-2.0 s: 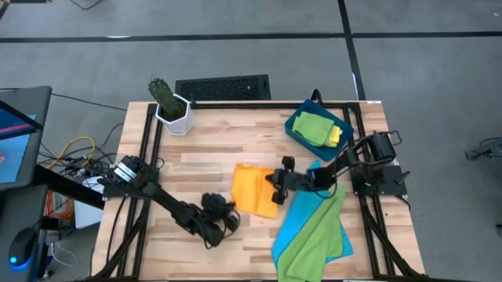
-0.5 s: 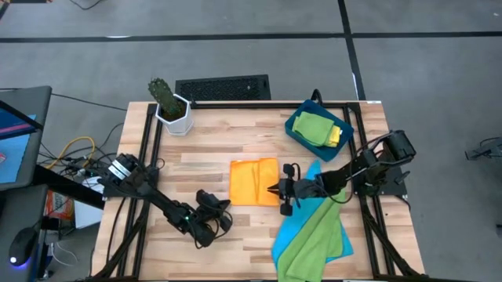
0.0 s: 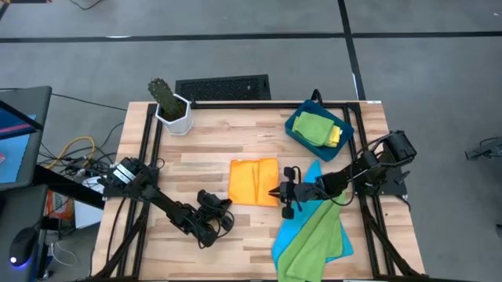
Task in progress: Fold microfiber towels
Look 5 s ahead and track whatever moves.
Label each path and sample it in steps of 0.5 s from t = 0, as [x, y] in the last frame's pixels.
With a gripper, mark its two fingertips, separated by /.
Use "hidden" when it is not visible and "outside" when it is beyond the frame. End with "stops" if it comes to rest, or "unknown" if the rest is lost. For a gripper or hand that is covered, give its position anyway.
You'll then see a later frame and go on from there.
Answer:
robot's left gripper: [229, 200]/[231, 202] [230, 200]/[230, 200] [231, 200]/[231, 200] [230, 200]/[230, 200] [230, 200]/[230, 200] [229, 204]/[229, 204] [233, 198]/[233, 198] [245, 196]/[245, 196] [266, 207]/[266, 207] [271, 208]/[271, 208] [271, 208]/[271, 208]
robot's right gripper: [268, 194]/[269, 192] [265, 200]/[266, 194] [264, 203]/[264, 202] [262, 203]/[262, 202] [256, 208]/[256, 207] [264, 200]/[264, 199] stops

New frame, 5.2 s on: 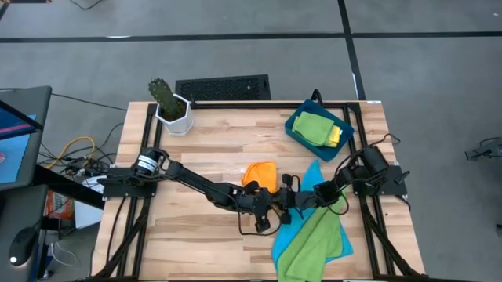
robot's left gripper: [271, 209]/[271, 209] [271, 209]/[271, 209] [275, 207]/[276, 213] [260, 194]/[263, 205] [231, 188]/[233, 193] [250, 184]/[251, 186] [260, 179]/[260, 181] [267, 184]/[267, 186] [271, 195]/[271, 197] [265, 205]/[265, 206] [257, 198]/[258, 200]
robot's right gripper: [266, 200]/[266, 195] [269, 193]/[270, 189] [269, 194]/[269, 189] [269, 194]/[269, 189] [269, 195]/[269, 191] [269, 196]/[269, 192] [269, 196]/[269, 192] [274, 191]/[275, 186] [272, 190]/[273, 185] [254, 195]/[254, 190] [254, 179]/[255, 174]

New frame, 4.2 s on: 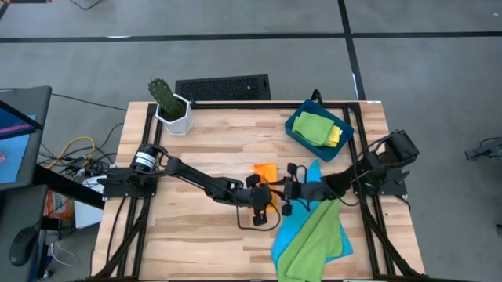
robot's left gripper: [271, 201]/[271, 203] [260, 203]/[260, 205] [257, 194]/[257, 195] [253, 171]/[254, 173] [260, 156]/[261, 158] [265, 170]/[265, 170] [271, 186]/[271, 186] [274, 192]/[274, 192] [272, 202]/[272, 202] [271, 184]/[271, 184] [266, 190]/[266, 190]
robot's right gripper: [267, 189]/[268, 184] [248, 195]/[248, 190] [257, 179]/[258, 174] [259, 184]/[260, 179] [269, 195]/[270, 190] [269, 191]/[270, 187] [273, 173]/[274, 168] [267, 176]/[268, 172] [268, 168]/[270, 164] [270, 192]/[271, 187] [271, 207]/[271, 204]

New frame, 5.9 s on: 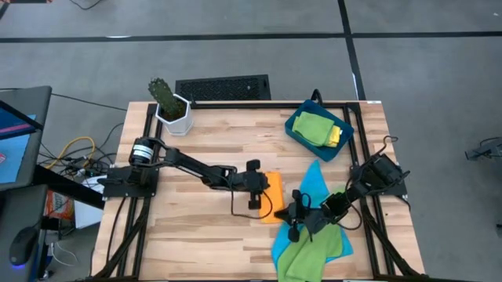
robot's left gripper: [270, 184]/[270, 184] [272, 175]/[272, 175] [270, 180]/[270, 180] [271, 174]/[271, 174] [276, 176]/[276, 176] [272, 175]/[272, 175] [268, 157]/[268, 157] [267, 193]/[267, 193] [254, 217]/[254, 217] [233, 222]/[233, 222] [232, 219]/[232, 219]
robot's right gripper: [275, 216]/[276, 213] [275, 217]/[275, 215] [272, 221]/[272, 220] [271, 223]/[271, 222] [260, 221]/[260, 220] [262, 221]/[262, 221] [268, 205]/[268, 201] [296, 196]/[297, 191] [285, 188]/[286, 185] [272, 206]/[272, 205] [253, 185]/[253, 185]

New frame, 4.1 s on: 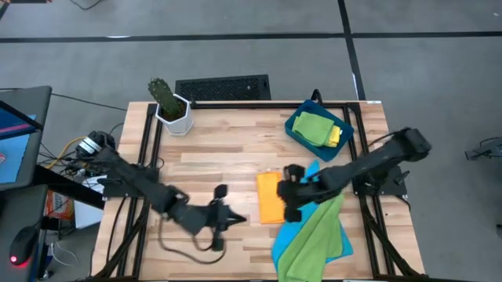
orange microfiber towel: [271, 197] [267, 195] [263, 193] [259, 190] [259, 192] [259, 195] [259, 195] [258, 194] [258, 175] [271, 145] [300, 123]
robot's left gripper: [247, 219]/[247, 219] [233, 221]/[233, 221] [232, 218]/[232, 218] [230, 210]/[230, 210] [230, 208]/[230, 208] [235, 211]/[235, 211] [229, 216]/[230, 220] [224, 212]/[225, 218] stops
robot's right gripper: [281, 194]/[281, 192] [271, 207]/[271, 207] [252, 181]/[252, 181] [257, 207]/[257, 206] [257, 214]/[257, 213] [262, 188]/[262, 184] [259, 175]/[259, 162] [260, 182]/[260, 174] [262, 169]/[262, 168] [280, 125]/[281, 124] [319, 116]/[320, 115]

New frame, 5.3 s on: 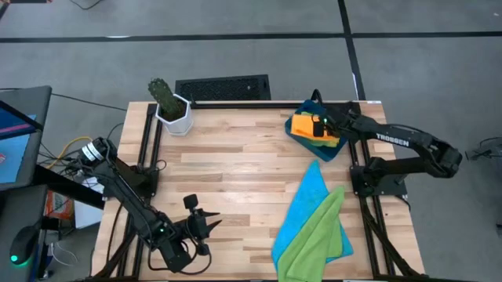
robot's left gripper: [220, 213]/[222, 219] [220, 213]/[222, 219] [220, 212]/[222, 218] [219, 211]/[221, 216] [219, 210]/[221, 215] [219, 210]/[221, 215] [219, 208]/[221, 214] [219, 207]/[221, 213] [219, 208]/[221, 213] [221, 203]/[224, 208] [238, 201]/[240, 207]
robot's right gripper: [331, 127]/[331, 127] [327, 133]/[337, 131] [303, 128]/[306, 127] [305, 121]/[307, 121] [300, 118]/[301, 118] [292, 124]/[292, 124] [310, 125]/[311, 125] [300, 137]/[300, 136] [314, 131]/[314, 131] [323, 143]/[324, 143] [320, 171]/[321, 170]

